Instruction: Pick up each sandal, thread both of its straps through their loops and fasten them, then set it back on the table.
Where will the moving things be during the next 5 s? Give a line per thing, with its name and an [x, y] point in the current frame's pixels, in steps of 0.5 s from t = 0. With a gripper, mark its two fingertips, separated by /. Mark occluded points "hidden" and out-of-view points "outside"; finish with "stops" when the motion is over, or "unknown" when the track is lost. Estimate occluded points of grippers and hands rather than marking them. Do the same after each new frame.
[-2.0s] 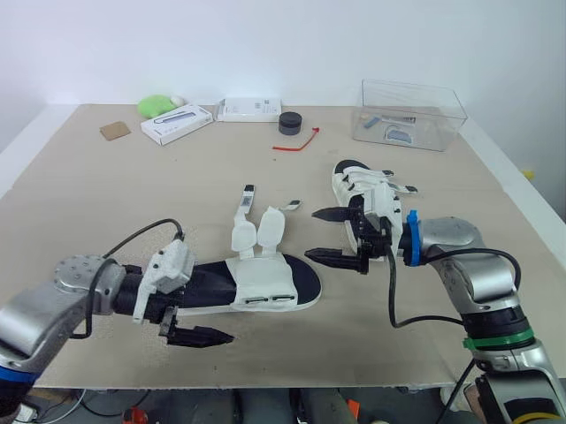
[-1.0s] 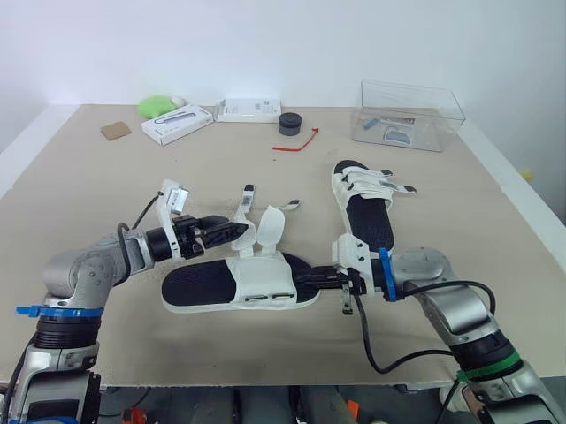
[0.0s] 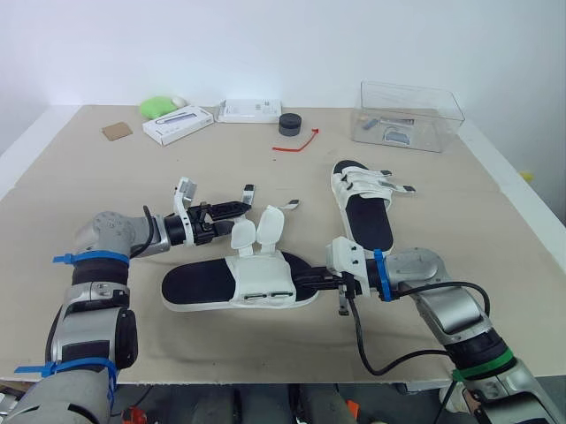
left gripper: [251, 207]/[239, 226] [264, 201]/[248, 221] [261, 191]/[250, 205] [259, 182]/[253, 190] [260, 181]/[257, 184] [271, 213]/[268, 216] [275, 232]/[271, 246] [267, 231]/[260, 272] [250, 294]/[243, 290] [270, 333]/[258, 298] [289, 331]/[273, 300]

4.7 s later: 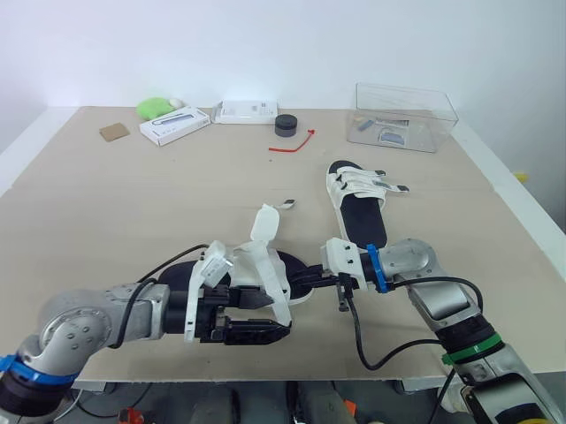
left gripper: [290, 330]/[274, 299] [288, 331]/[272, 301] [286, 333]/[270, 302] [295, 334]/[277, 301] [284, 318]/[280, 314] [260, 294]/[257, 291] [237, 263]/[235, 261] [240, 255]/[238, 253] [243, 265]/[241, 262] [242, 269]/[240, 266] [239, 269]/[237, 266]

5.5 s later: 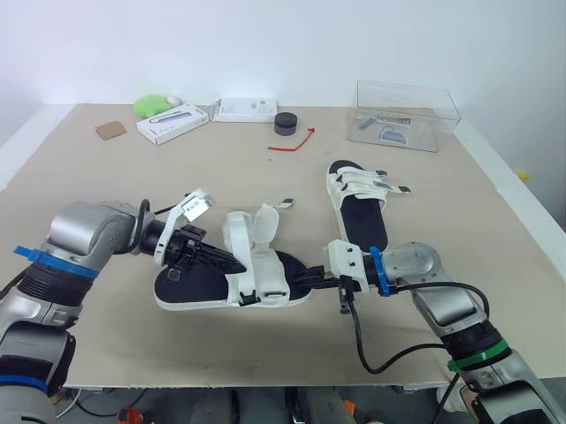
left gripper: [246, 270]/[244, 268] [245, 269]/[243, 267] [249, 287]/[247, 284] [251, 300]/[248, 291] [251, 311]/[247, 287] [209, 311]/[218, 288] [241, 348]/[233, 313] [263, 336]/[247, 300] [258, 332]/[252, 322] [250, 361]/[245, 350] [233, 382]/[237, 334]

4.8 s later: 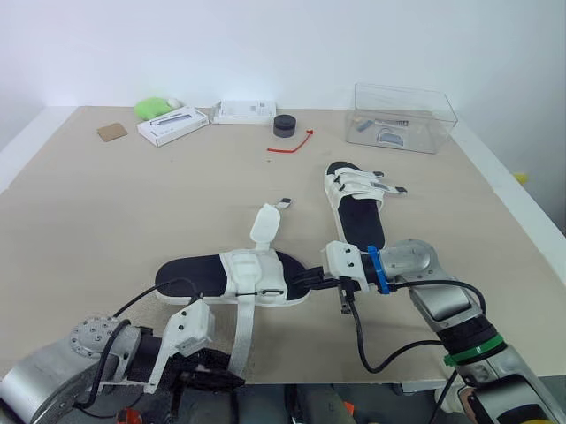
left gripper: [245, 382]/[239, 366] [230, 365]/[245, 322] [242, 351]/[264, 320] [263, 315]/[271, 303] [262, 262]/[260, 261] [256, 238]/[252, 240] [250, 235]/[241, 232] [248, 220]/[239, 213] [255, 238]/[251, 237] [251, 242]/[248, 243] [265, 229]/[261, 231]

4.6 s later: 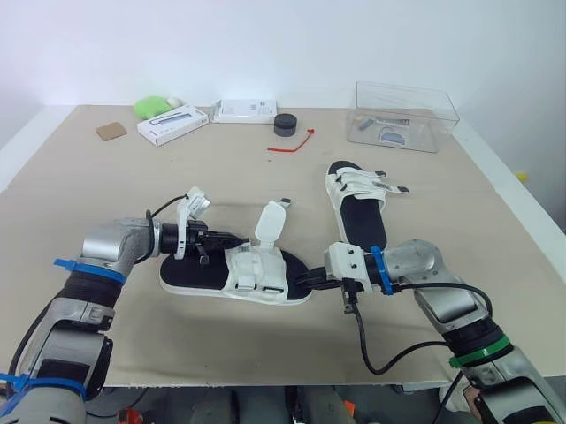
left gripper: [249, 241]/[247, 242] [269, 226]/[264, 228] [288, 210]/[281, 213] [296, 201]/[289, 205] [295, 197]/[290, 200] [295, 193]/[291, 195] [290, 198]/[288, 195] [286, 243]/[280, 247] [281, 261]/[273, 267] [275, 233]/[262, 268] [247, 299]/[239, 295]

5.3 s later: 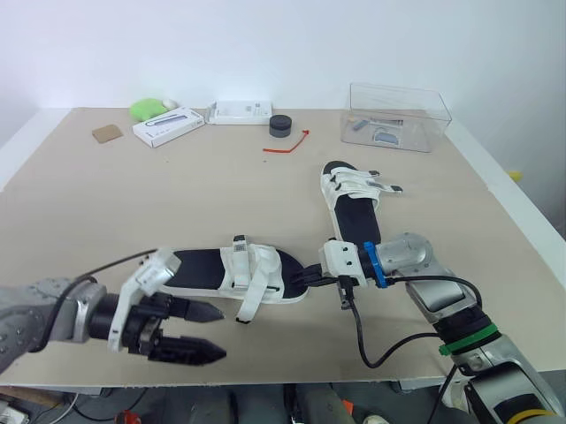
left gripper: [226, 354]/[224, 315] [253, 346]/[243, 309] [261, 344]/[253, 319] [262, 344]/[258, 338] [262, 272]/[260, 269] [268, 260]/[265, 258] [273, 267]/[270, 265] [274, 268]/[271, 266] [276, 261]/[273, 259] [276, 273]/[274, 271] [277, 277]/[275, 274]

